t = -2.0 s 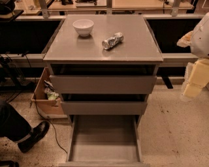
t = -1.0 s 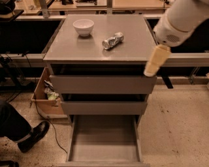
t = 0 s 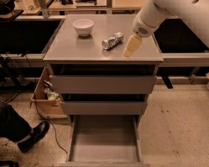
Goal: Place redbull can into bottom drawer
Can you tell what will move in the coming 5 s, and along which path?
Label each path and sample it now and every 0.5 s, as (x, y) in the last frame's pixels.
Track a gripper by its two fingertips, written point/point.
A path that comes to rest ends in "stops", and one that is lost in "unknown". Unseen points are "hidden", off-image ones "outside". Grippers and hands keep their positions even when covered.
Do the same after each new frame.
silver and blue Red Bull can: (113, 41) (113, 41) (113, 41) (113, 41) (113, 41) (113, 40) (114, 39) (116, 38) (118, 38) (126, 42) (129, 44)
robot gripper with yellow fingers: (126, 56)/(136, 23) (112, 53)/(126, 24) (102, 47)/(118, 24) (98, 46)/(113, 26) (98, 45)/(112, 29) (102, 43)/(111, 32) (107, 44)/(111, 35) (111, 45)/(113, 35) (116, 46)/(118, 35) (126, 49)/(127, 37) (129, 51)/(130, 39)

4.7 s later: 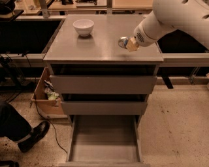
silver and blue Red Bull can: (129, 43) (129, 44) (132, 47) (134, 56) (133, 70) (131, 82) (128, 92) (125, 104) (124, 109) (124, 113) (125, 118)
robot gripper with yellow fingers: (129, 50)/(130, 38) (130, 51)/(130, 39) (133, 56)/(134, 43) (137, 65)/(139, 51) (136, 79)/(140, 65) (133, 91)/(139, 76) (130, 102)/(137, 88) (128, 113)/(135, 99) (127, 118)/(133, 105) (127, 121)/(133, 108) (128, 126)/(132, 113)

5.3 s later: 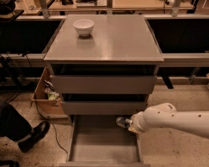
silver and blue Red Bull can: (125, 123) (126, 129) (124, 135) (124, 136) (121, 140) (117, 142) (114, 143) (112, 143) (110, 145) (110, 148) (110, 148)
robot gripper with yellow fingers: (129, 129)/(133, 117) (130, 135)/(133, 123) (129, 141)/(131, 129) (128, 142)/(131, 131) (126, 144)/(128, 134) (121, 146)/(122, 136) (118, 147)/(120, 136) (116, 148)/(118, 137) (116, 151)/(116, 138) (118, 157)/(116, 136) (125, 158)/(123, 131)

